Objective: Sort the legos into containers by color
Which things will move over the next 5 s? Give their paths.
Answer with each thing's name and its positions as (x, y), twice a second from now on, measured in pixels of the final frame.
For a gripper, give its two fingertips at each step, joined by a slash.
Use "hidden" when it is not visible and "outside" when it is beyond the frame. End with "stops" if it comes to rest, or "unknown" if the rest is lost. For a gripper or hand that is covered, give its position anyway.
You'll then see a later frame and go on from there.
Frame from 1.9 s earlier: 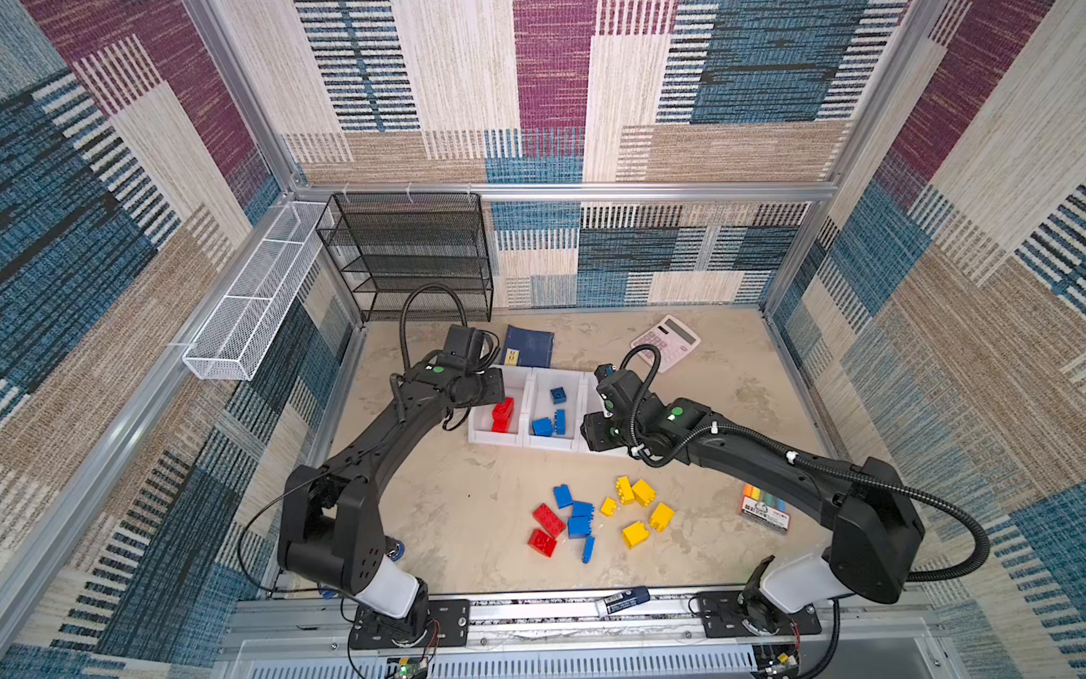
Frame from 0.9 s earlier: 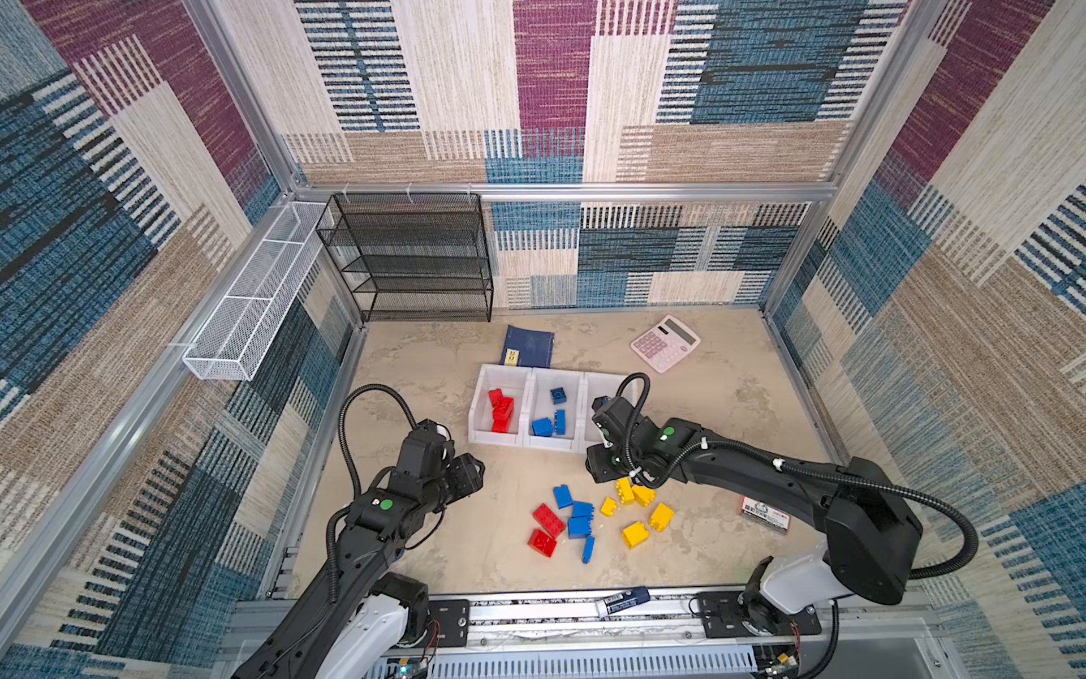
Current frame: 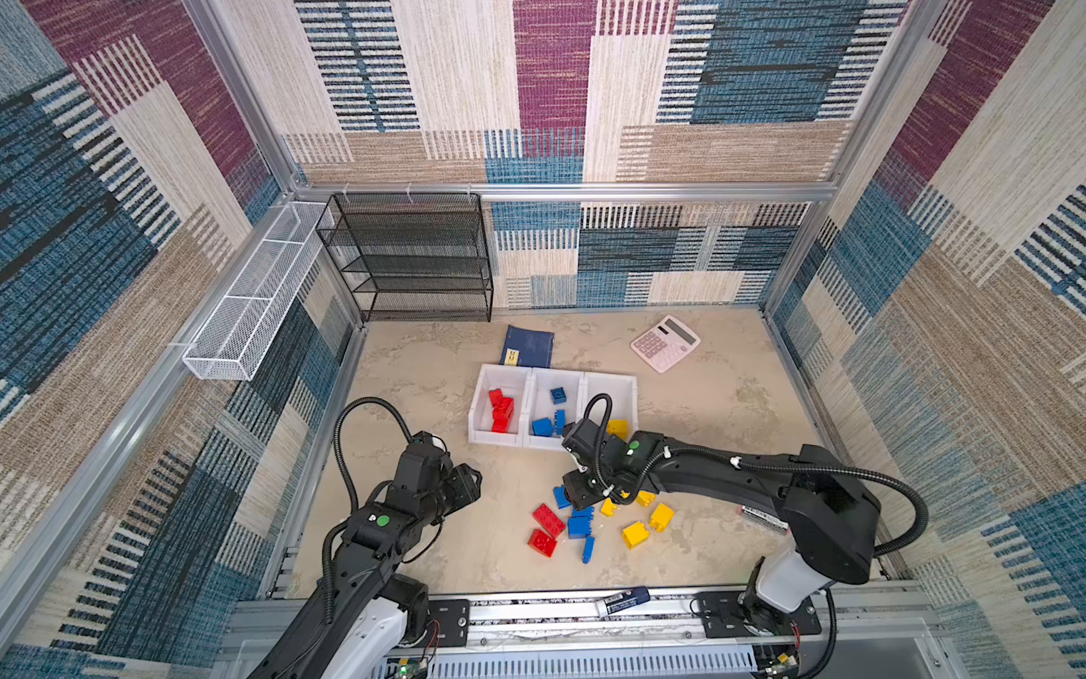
small blue lego brick: (562, 496) hidden hidden hidden hidden (543, 404) stops
robot's left gripper: (459, 487)/(480, 476) (458, 490)/(479, 479) (458, 492)/(479, 481) (458, 494)/(479, 483) (462, 497)/(483, 486) (491, 496)/(514, 492) (523, 505)/(546, 505) (537, 511)/(560, 512) (550, 500)/(573, 502) stops
robot's right gripper: (566, 497)/(586, 488) (552, 506)/(570, 496) (555, 498)/(567, 491) (548, 421)/(560, 415) (547, 417)/(566, 407) (565, 416)/(588, 408) (598, 446)/(623, 442) (596, 444)/(622, 441) (596, 445)/(622, 441) (603, 454)/(629, 449) (608, 456)/(633, 452)

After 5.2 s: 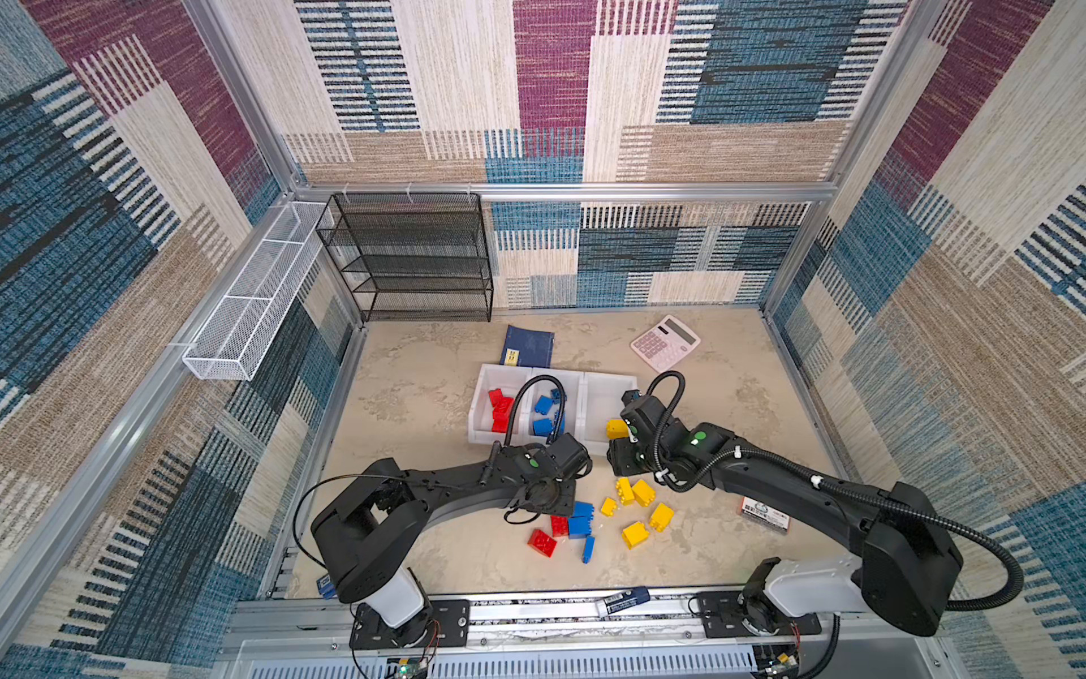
long red lego brick: (558, 523) (557, 523) (557, 519) (555, 523) (553, 518) (540, 471) (502, 408) stops
robot's left gripper: (550, 501)/(567, 503) (552, 502)/(566, 503) (547, 496)/(568, 499) (544, 507)/(562, 509) (551, 503)/(566, 505) (536, 452)/(550, 452) (495, 390)/(509, 388) (498, 391)/(519, 389) (480, 432)/(502, 428) (463, 467)/(485, 460) (464, 477)/(486, 470)
robot's right gripper: (608, 456)/(633, 452) (607, 457)/(632, 453) (606, 455)/(631, 451) (609, 460)/(633, 456) (611, 461)/(636, 458) (613, 459)/(637, 456) (612, 456)/(637, 453) (614, 454)/(639, 451) (608, 463)/(632, 459) (570, 509)/(595, 500) (569, 530)/(593, 520)

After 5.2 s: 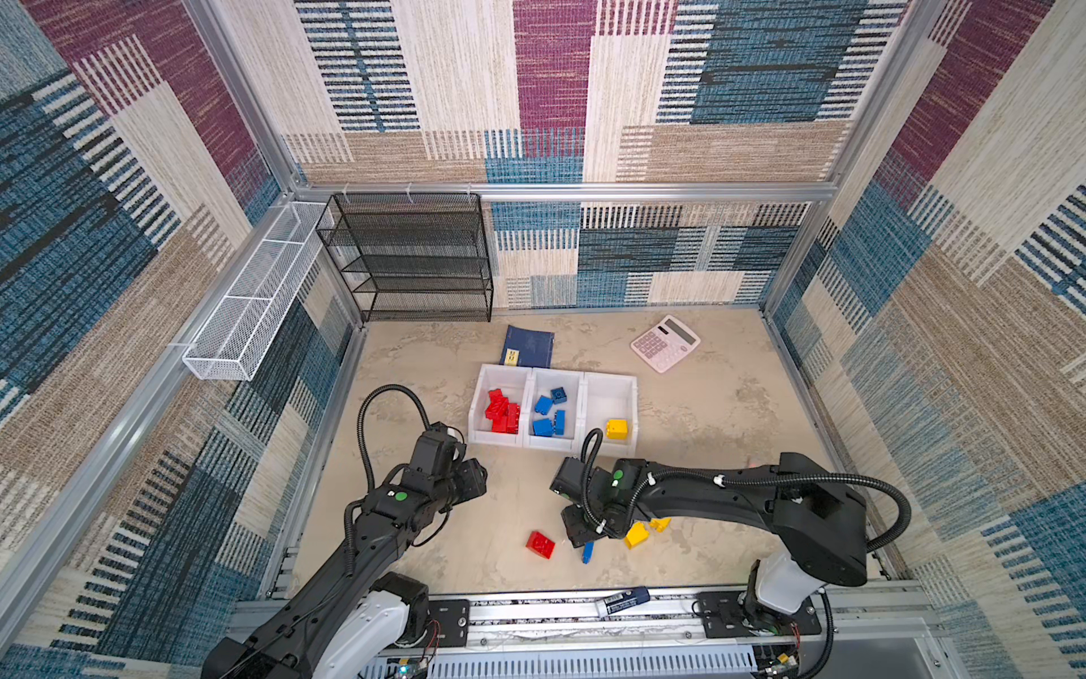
red lego brick: (541, 543) (541, 543) (541, 543) (541, 543) (541, 543) (541, 543) (541, 543) (543, 543) (543, 519) (521, 439) (496, 395)
robot's left gripper: (464, 481)/(485, 473) (463, 485)/(484, 476) (466, 489)/(487, 480) (467, 498)/(487, 488) (470, 498)/(490, 489) (490, 509)/(511, 504) (518, 529)/(537, 530) (533, 538)/(547, 540) (542, 528)/(550, 529) (504, 425)/(512, 422) (486, 389)/(494, 386)
robot's right gripper: (569, 535)/(593, 527) (566, 526)/(585, 520) (543, 425)/(560, 419) (544, 411)/(567, 402) (548, 412)/(571, 404) (565, 422)/(590, 415) (577, 434)/(602, 428) (578, 436)/(603, 430) (578, 436)/(603, 430) (582, 436)/(607, 431) (591, 443)/(616, 438)

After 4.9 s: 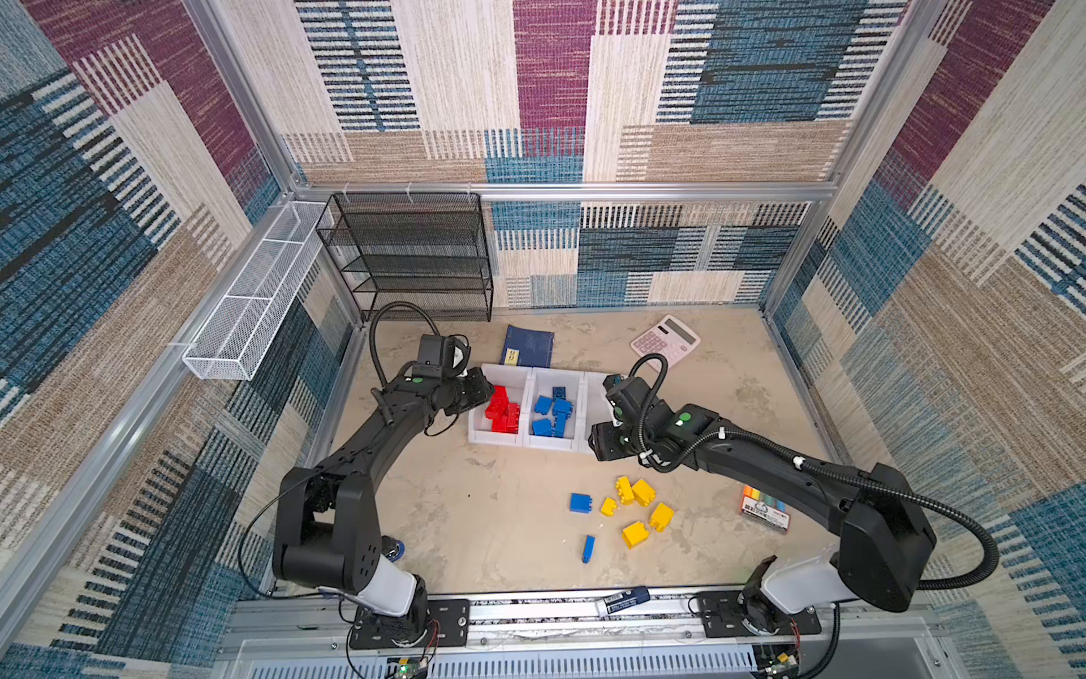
square blue lego brick: (580, 502) (580, 502) (580, 502) (580, 502) hidden hidden hidden hidden (553, 421) stops
robot's left gripper: (487, 393)/(494, 389) (478, 390)/(496, 383) (468, 434)/(486, 426) (461, 458)/(479, 448) (461, 462)/(480, 452) (464, 463)/(482, 453) (465, 465)/(483, 455) (467, 467)/(485, 457) (472, 479)/(490, 469) (480, 484)/(499, 476) (540, 505)/(561, 508)
robot's right gripper: (590, 442)/(615, 438) (594, 445)/(619, 441) (597, 464)/(621, 460) (575, 503)/(599, 495) (568, 505)/(592, 499) (571, 504)/(594, 498) (576, 506)/(596, 501) (550, 436)/(567, 432) (542, 410)/(562, 403) (549, 405)/(572, 398) (605, 420)/(630, 417)

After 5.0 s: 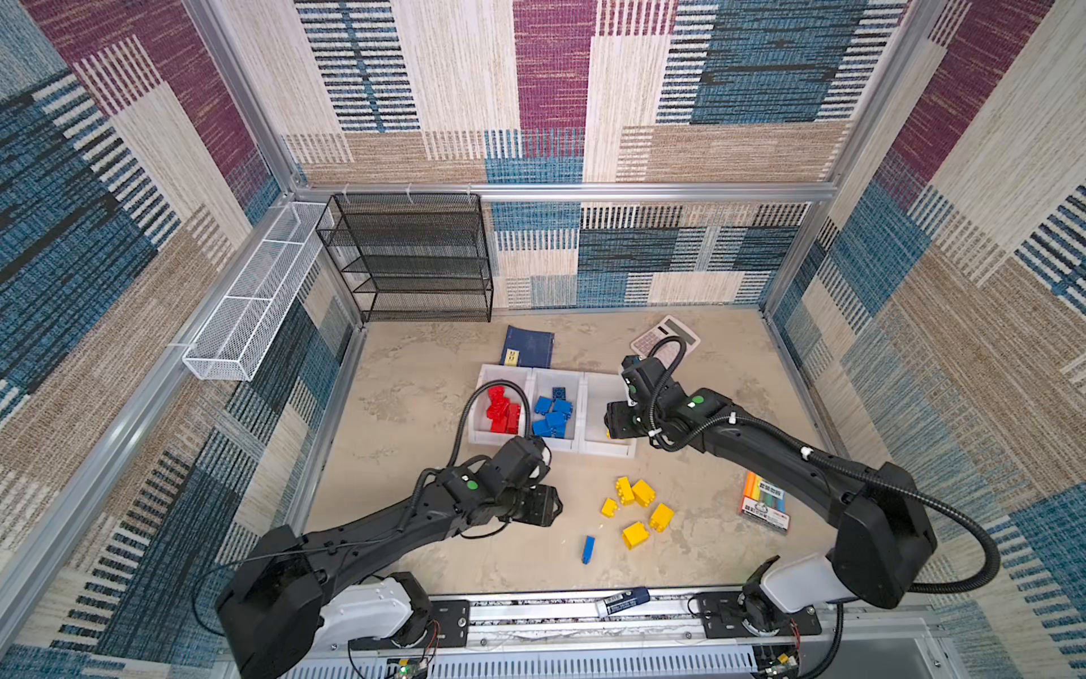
thin blue lego brick: (587, 548) (587, 548) (587, 548) (565, 482) (540, 403) stops
robot's left gripper: (540, 505)/(561, 508) (581, 534)/(599, 544) (592, 544)/(598, 548) (572, 485)/(578, 487) (542, 389)/(548, 389) (533, 385)/(550, 387) (509, 423)/(529, 424) (490, 464)/(510, 461) stops
robot's right gripper: (605, 420)/(630, 418) (620, 430)/(646, 430) (621, 433)/(647, 434) (623, 432)/(648, 432) (626, 435)/(652, 436) (629, 439)/(655, 441) (631, 449)/(656, 450) (616, 467)/(638, 465) (610, 478)/(629, 475) (613, 486)/(625, 484) (609, 470)/(619, 468)

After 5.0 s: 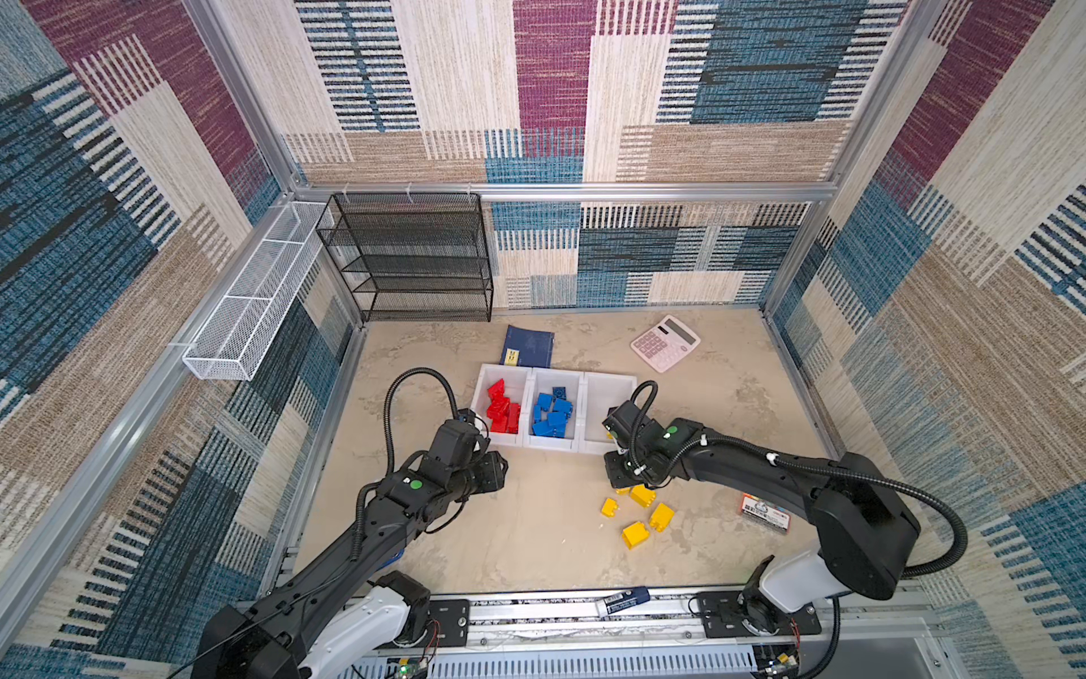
yellow lego brick: (621, 484) hidden (602, 417) (597, 416) (596, 416) (596, 416) (596, 416) (596, 416) hidden hidden hidden
small yellow lego brick: (608, 506) (608, 506) (608, 506) (608, 506) (608, 506) hidden hidden hidden hidden hidden (608, 414)
robot's left gripper: (487, 468)/(506, 465) (485, 472)/(504, 468) (483, 478)/(502, 473) (489, 483)/(509, 478) (550, 486)/(571, 490) (600, 498)/(619, 508) (606, 507)/(620, 518) (607, 506)/(615, 512) (605, 459)/(614, 464) (604, 408)/(612, 413) (590, 406)/(607, 415)
robot's right gripper: (611, 475)/(620, 473) (597, 404)/(606, 402) (588, 407)/(610, 402) (597, 410)/(621, 406) (630, 419)/(655, 419) (651, 427)/(677, 430) (652, 429)/(679, 432) stops

